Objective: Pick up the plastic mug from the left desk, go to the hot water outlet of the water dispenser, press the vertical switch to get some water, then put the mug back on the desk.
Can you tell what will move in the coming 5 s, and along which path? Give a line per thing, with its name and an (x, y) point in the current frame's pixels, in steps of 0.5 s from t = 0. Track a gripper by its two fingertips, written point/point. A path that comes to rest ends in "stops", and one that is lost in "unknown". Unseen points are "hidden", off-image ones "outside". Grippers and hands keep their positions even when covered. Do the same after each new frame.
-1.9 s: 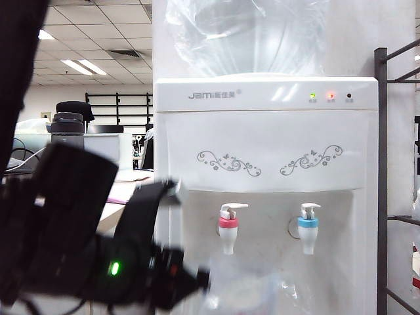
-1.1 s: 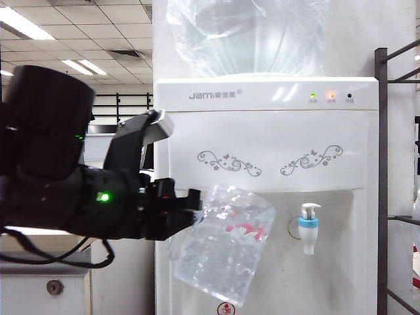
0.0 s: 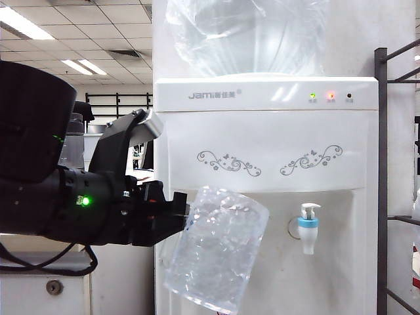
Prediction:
clear plastic mug: (216, 249) (213, 249) (204, 245) (205, 243) (208, 246) (210, 249) (212, 241) (213, 227) (214, 201) (209, 168) (196, 133)
robot's left gripper: (188, 221)/(189, 221) (181, 222)/(183, 222) (175, 218)/(176, 218) (178, 216)/(179, 216) (179, 216)/(180, 216) (181, 224)/(182, 224) (182, 217)/(184, 217) (184, 199)/(185, 199) (185, 182)/(186, 182) (183, 148)/(184, 148) (165, 114)/(166, 114)

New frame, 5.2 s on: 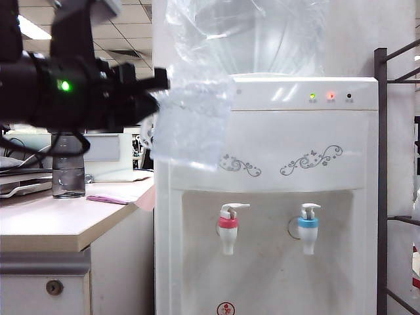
clear plastic mug: (191, 118) (166, 97) (148, 86) (138, 83) (129, 89) (87, 87) (50, 117) (56, 143) (57, 144) (60, 130) (50, 154)
robot's left gripper: (157, 102)/(158, 102) (132, 76)/(133, 76) (95, 67)/(97, 67) (101, 73)/(102, 72) (97, 74)/(98, 73) (49, 69)/(50, 69) (12, 95)/(13, 95) (19, 127)/(20, 128) (18, 124)/(20, 124) (22, 114)/(23, 114) (12, 140)/(13, 140)

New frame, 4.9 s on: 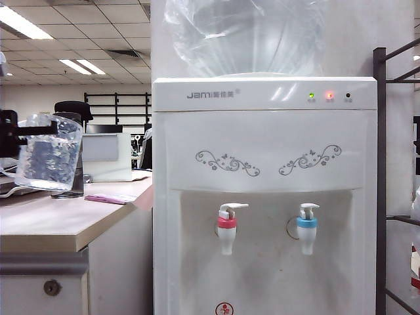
clear plastic mug: (48, 152) (63, 167) (67, 180) (68, 182) (68, 189) (76, 190) (78, 191) (59, 191) (45, 191) (56, 190) (56, 190)
robot's left gripper: (9, 138)/(11, 138) (27, 156)/(29, 156) (31, 170)/(33, 170) (31, 172)/(33, 172) (24, 184)/(25, 184) (41, 186)/(43, 186) (42, 186)/(44, 186) outside/(0, 184) outside/(8, 189) outside/(27, 190) outside/(28, 190)

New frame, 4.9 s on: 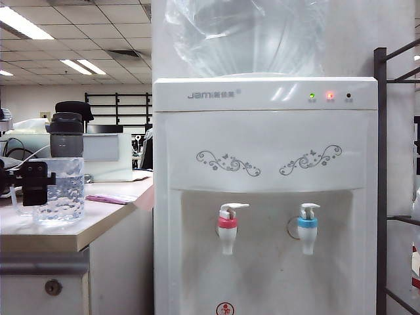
robot's left gripper: outside/(28, 190) outside/(28, 190) outside/(24, 201) outside/(36, 208) outside/(42, 208) outside/(28, 164) outside outside outside outside outside

